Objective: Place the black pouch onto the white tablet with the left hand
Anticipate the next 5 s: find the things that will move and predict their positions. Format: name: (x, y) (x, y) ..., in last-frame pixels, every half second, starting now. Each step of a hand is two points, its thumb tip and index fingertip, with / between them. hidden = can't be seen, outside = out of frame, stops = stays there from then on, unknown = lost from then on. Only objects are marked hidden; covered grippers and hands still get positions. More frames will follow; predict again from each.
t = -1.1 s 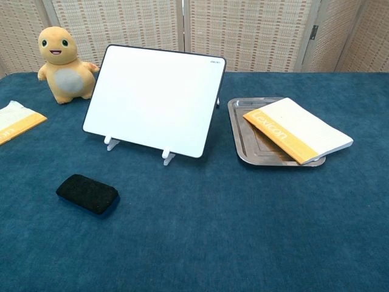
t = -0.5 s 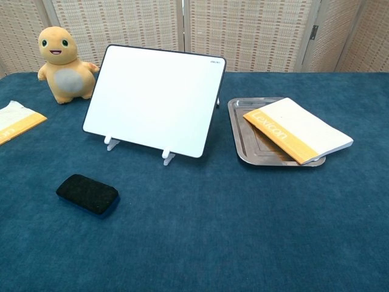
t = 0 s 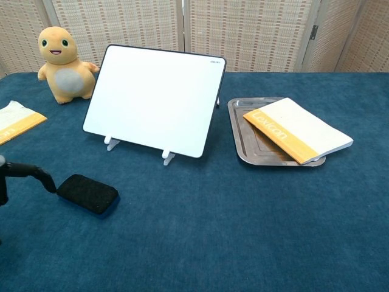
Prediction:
black whiteboard eraser: (88, 195) (88, 195) (88, 195) (88, 195) (86, 190) (86, 150) (107, 106) (140, 109) (148, 107) stops
robot hand: (1, 242)/(54, 192) (60, 210)/(99, 174) (77, 208)/(109, 178) (80, 206)/(106, 181) (79, 201)/(99, 178) (81, 162)/(96, 136) (104, 119)/(115, 91) (139, 121)/(147, 96) (148, 118)/(156, 92) (149, 117)/(161, 88) (132, 123)/(149, 83)

